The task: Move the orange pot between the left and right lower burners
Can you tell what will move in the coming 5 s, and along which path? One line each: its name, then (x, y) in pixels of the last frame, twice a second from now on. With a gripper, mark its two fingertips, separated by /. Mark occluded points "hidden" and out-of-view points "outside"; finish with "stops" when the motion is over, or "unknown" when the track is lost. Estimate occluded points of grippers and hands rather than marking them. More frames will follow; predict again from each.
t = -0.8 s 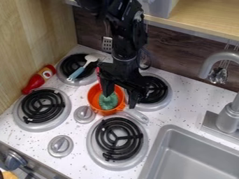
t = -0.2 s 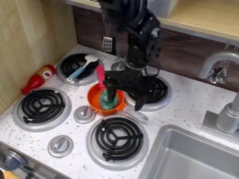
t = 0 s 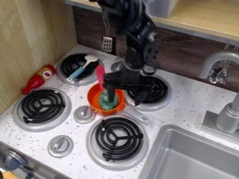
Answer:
orange pot with grey handle: (112, 102) (112, 102) (112, 102) (112, 102) (113, 101) (113, 100) (106, 105) (94, 114) (84, 124) (75, 123) (72, 120)
green toy vegetable: (109, 99) (109, 99) (109, 99) (109, 99) (110, 98) (110, 97) (104, 100) (88, 109) (77, 120) (69, 120) (66, 117)
red-handled utensil: (102, 80) (103, 80) (103, 80) (102, 80) (106, 78) (109, 77) (103, 83) (88, 89) (75, 98) (66, 99) (64, 96)
black robot gripper: (111, 102)/(136, 105) (124, 113)/(146, 109) (133, 121)/(151, 113) (131, 124)/(148, 116) (131, 122)/(139, 115) (130, 122)/(136, 115) (122, 126)/(129, 119) (111, 135)/(118, 128) (103, 146)/(109, 138) (94, 144)/(100, 136) (91, 142)/(97, 134)

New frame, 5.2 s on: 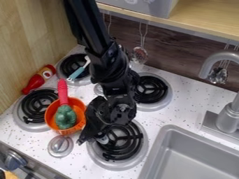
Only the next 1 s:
black robot gripper: (90, 141)/(97, 133) (91, 131)/(105, 123) (92, 120)/(114, 113)

